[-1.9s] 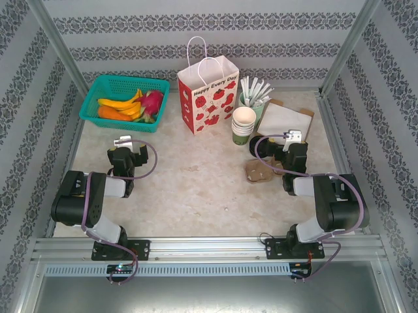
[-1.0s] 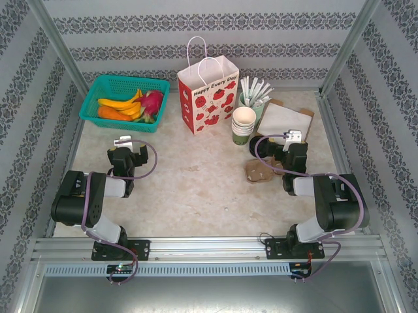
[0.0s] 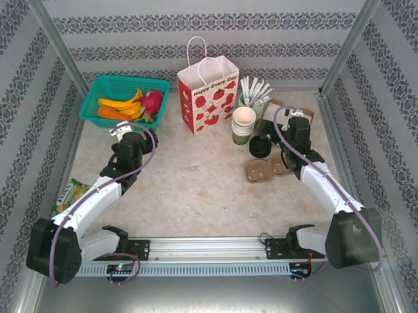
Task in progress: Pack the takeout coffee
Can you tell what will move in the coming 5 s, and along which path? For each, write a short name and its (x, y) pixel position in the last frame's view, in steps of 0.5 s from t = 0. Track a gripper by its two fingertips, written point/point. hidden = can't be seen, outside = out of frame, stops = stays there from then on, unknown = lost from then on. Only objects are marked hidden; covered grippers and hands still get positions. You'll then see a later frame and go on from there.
green paper cup: (244, 121) (244, 121) (244, 121) (244, 121) (244, 122) (245, 117) (238, 111) (220, 122) (202, 146) (200, 151) (200, 152)
robot's left gripper: (125, 140)/(147, 131) (153, 154)/(172, 143) (154, 149)/(173, 136) (155, 153)/(174, 143) (155, 150)/(176, 142) (158, 149)/(179, 142) (166, 134)/(186, 127) (154, 144)/(174, 135) (150, 154)/(170, 143) (160, 158)/(179, 147) (160, 158)/(178, 147)
robot's right gripper: (264, 123)/(285, 128) (251, 112)/(267, 119) (253, 117)/(262, 119) (255, 119)/(260, 120) (255, 118)/(256, 118) (255, 113)/(256, 113) (258, 105)/(259, 105) (232, 115)/(233, 115) (214, 144)/(215, 144) (211, 148)/(212, 148) (206, 145)/(218, 146)

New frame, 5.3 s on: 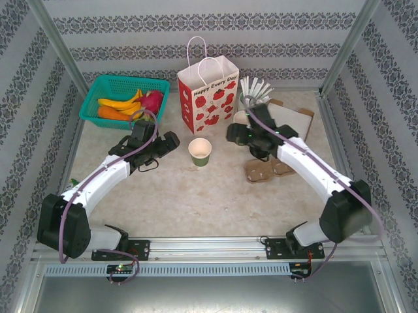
black cup lid: (260, 146) (260, 146) (260, 146) (260, 146) (260, 146) (257, 149) (252, 152) (242, 156) (239, 157) stops
robot's left gripper: (157, 154)/(176, 142) (159, 151)/(177, 139) (163, 150)/(181, 137) (165, 151)/(183, 138) (164, 153)/(182, 140) (164, 153)/(182, 140) (163, 152)/(181, 139) (163, 152)/(181, 140) (164, 152)/(183, 141) stops
robot's right gripper: (231, 134)/(252, 138) (266, 138)/(282, 143) (267, 142)/(278, 145) (265, 143)/(273, 145) (270, 144)/(273, 145) (273, 141)/(275, 141) (266, 143)/(274, 145) (256, 144)/(267, 148) (243, 155)/(253, 157) (230, 159)/(241, 161) (242, 169)/(255, 172)

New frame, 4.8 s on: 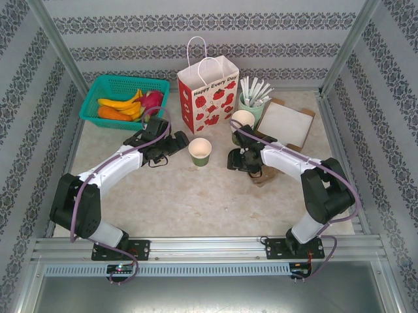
black cup lid: (238, 158) (238, 158) (238, 158) (239, 159) (240, 158) (236, 145) (229, 132) (227, 131) (226, 129) (227, 120) (229, 108)
brown cardboard cup carrier: (273, 167) (283, 169) (285, 169) stops
robot's left gripper: (166, 153)/(185, 142) (166, 153)/(185, 143) (166, 154)/(185, 143) (164, 156)/(184, 146) (162, 154)/(182, 144) (193, 130)/(213, 133) (209, 127)/(224, 132) (214, 129)/(224, 132) (219, 130)/(219, 130) (218, 120)/(218, 120) (216, 118)/(216, 118)
robot's right gripper: (232, 166)/(245, 169) (248, 166)/(260, 171) (242, 159)/(251, 166) (245, 164)/(250, 167) (252, 165)/(254, 166) (247, 142)/(249, 143) (241, 132)/(242, 132) (239, 130)/(241, 130) (238, 130)/(240, 131) (236, 119)/(258, 123) (246, 108)/(260, 122)

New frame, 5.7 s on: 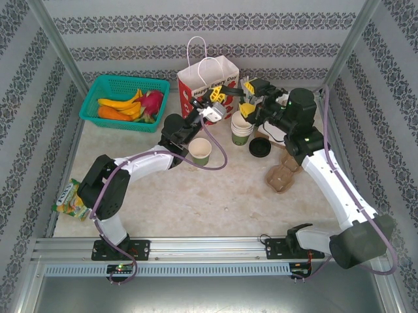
black cup lid: (231, 91) (229, 87) (229, 85) (232, 82) (237, 79) (232, 82) (222, 93) (215, 101) (213, 102) stops
robot's left gripper: (221, 89)/(221, 89) (219, 85)/(219, 85) (217, 84)/(217, 84) (212, 84)/(227, 99) (194, 94)/(217, 107) (185, 106)/(199, 101) (197, 110)/(205, 107) (204, 109)/(209, 107) (206, 106)/(209, 105) stops
robot's right gripper: (245, 85)/(240, 103) (243, 76)/(236, 89) (238, 78)/(234, 85) (242, 77)/(239, 80) (248, 71)/(247, 73) (230, 80)/(230, 80) (221, 94)/(221, 93) (214, 99)/(215, 99) stops

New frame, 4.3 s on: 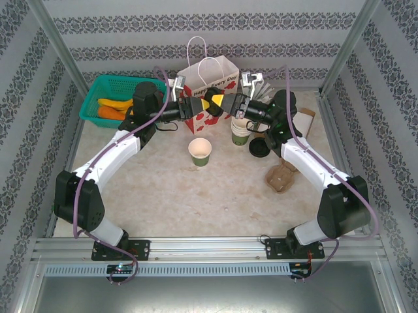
black cup lid: (214, 102) (213, 102) (209, 108) (193, 132) (192, 140) (195, 142) (197, 144) (199, 146) stops
robot's left gripper: (208, 106)/(209, 105) (208, 105)/(208, 105) (202, 111)/(202, 111) (182, 135)/(182, 135) (182, 140)/(182, 140) (187, 143)/(188, 143) (189, 145)/(189, 145) (190, 145)/(190, 145) stops
robot's right gripper: (213, 99)/(213, 99) (212, 99)/(212, 99) (221, 102)/(226, 108) (220, 122)/(238, 125) (213, 135)/(234, 138) (203, 135)/(220, 145) (201, 135)/(216, 147) (199, 136)/(213, 147) (199, 135)/(212, 147) (209, 139)/(221, 151) (213, 145)/(219, 151)

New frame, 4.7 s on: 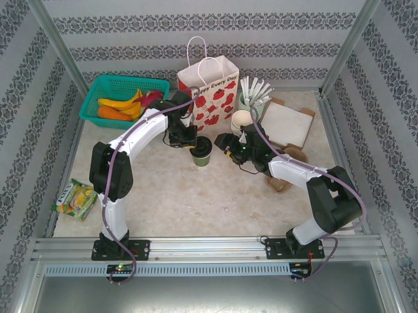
green paper cup: (201, 152) (201, 152) (201, 153) (201, 153) (201, 153) (201, 153) (202, 157) (205, 163) (206, 166) stops
black cup lid: (201, 147) (201, 147) (201, 147) (201, 147) (201, 147) (200, 148) (202, 153) (205, 159) (206, 161) stops
robot's left gripper: (193, 147)/(193, 147) (193, 147)/(193, 147) (194, 147)/(194, 147) (194, 148)/(194, 148) (194, 150)/(194, 150) (194, 148)/(194, 148) (193, 150)/(193, 150) (198, 157)/(198, 157) stops
robot's right gripper: (215, 142)/(225, 152) (211, 144)/(216, 148) (211, 147)/(215, 150) (212, 148)/(215, 150) (212, 149)/(215, 151) (212, 151)/(220, 154) (214, 145)/(231, 151) (219, 153)/(231, 159) (218, 158)/(226, 163) (217, 158)/(224, 163) (212, 151)/(222, 159)

